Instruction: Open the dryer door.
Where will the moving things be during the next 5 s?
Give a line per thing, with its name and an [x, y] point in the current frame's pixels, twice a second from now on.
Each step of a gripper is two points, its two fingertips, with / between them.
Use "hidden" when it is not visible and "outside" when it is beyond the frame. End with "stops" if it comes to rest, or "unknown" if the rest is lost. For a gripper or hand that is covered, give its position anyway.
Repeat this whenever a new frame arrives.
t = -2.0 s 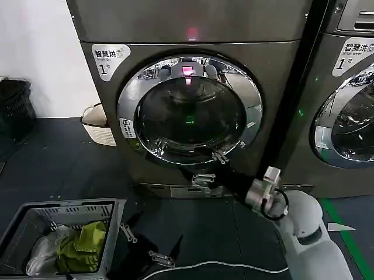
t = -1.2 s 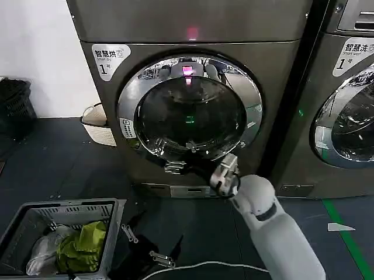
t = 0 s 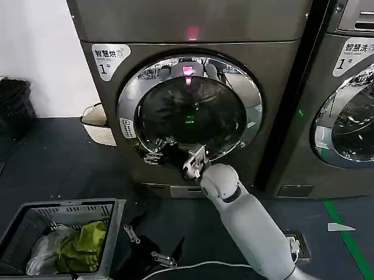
round chrome and glass dryer door: [189, 112] [189, 112] [189, 112] [189, 112] [189, 114] [188, 115] [188, 116] [188, 118] [187, 121] [188, 126] [188, 132]
left gripper: [147, 212]/[185, 236] [148, 212]/[185, 236] [148, 212]/[186, 236] [148, 212]/[185, 236] [146, 212]/[183, 237] [145, 212]/[182, 237] [135, 208]/[171, 231] [112, 198]/[148, 218] [89, 186]/[123, 203] [72, 173]/[108, 188] [65, 163]/[100, 177]
right gripper: [134, 148]/[153, 133] [130, 145]/[148, 131] [126, 143]/[143, 129] [122, 143]/[138, 129] [118, 146]/[136, 131] [114, 150]/[133, 133] [113, 155]/[131, 137] [113, 161]/[131, 142] [115, 170]/[133, 148] [124, 184]/[137, 159] [136, 201]/[143, 173]

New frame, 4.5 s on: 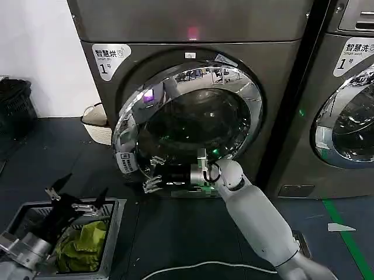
round chrome and glass dryer door: [188, 126] [188, 132] [192, 139] [195, 145] [197, 147] [201, 150] [214, 160] [227, 170] [253, 174] [282, 177] [300, 173]
left gripper: [72, 173]/[108, 188] [65, 163]/[100, 177] [77, 153]/[109, 167] [91, 145]/[119, 160] [113, 146]/[136, 168] [132, 152]/[151, 180] [154, 162]/[174, 194] [176, 172]/[197, 207] [203, 178]/[224, 215] [233, 182]/[253, 222] [254, 179]/[277, 218]
right gripper: [124, 184]/[137, 159] [136, 201]/[143, 173] [149, 215]/[152, 186] [163, 227]/[162, 196] [180, 228]/[178, 196] [214, 219]/[211, 187] [274, 206]/[274, 176] [333, 193]/[337, 165] outside outside outside

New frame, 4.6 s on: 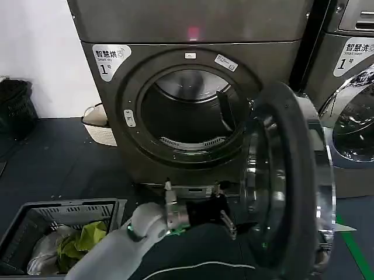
round chrome and glass dryer door: [288, 178] [303, 172] [317, 166] [332, 160] [334, 157] stops
left gripper: [238, 183]/[258, 223] [258, 178]/[281, 217] [279, 173]/[304, 210] [299, 167]/[327, 203] [303, 163]/[334, 199] [302, 159]/[332, 195] [304, 155]/[340, 191] [285, 154]/[320, 191] [257, 160]/[285, 198] [222, 169]/[240, 211] [182, 188]/[192, 232]

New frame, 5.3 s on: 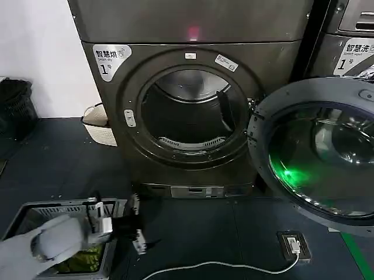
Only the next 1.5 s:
left gripper: [154, 198]/[162, 240] [112, 202]/[119, 242] [85, 208]/[91, 241] [69, 216]/[74, 247]

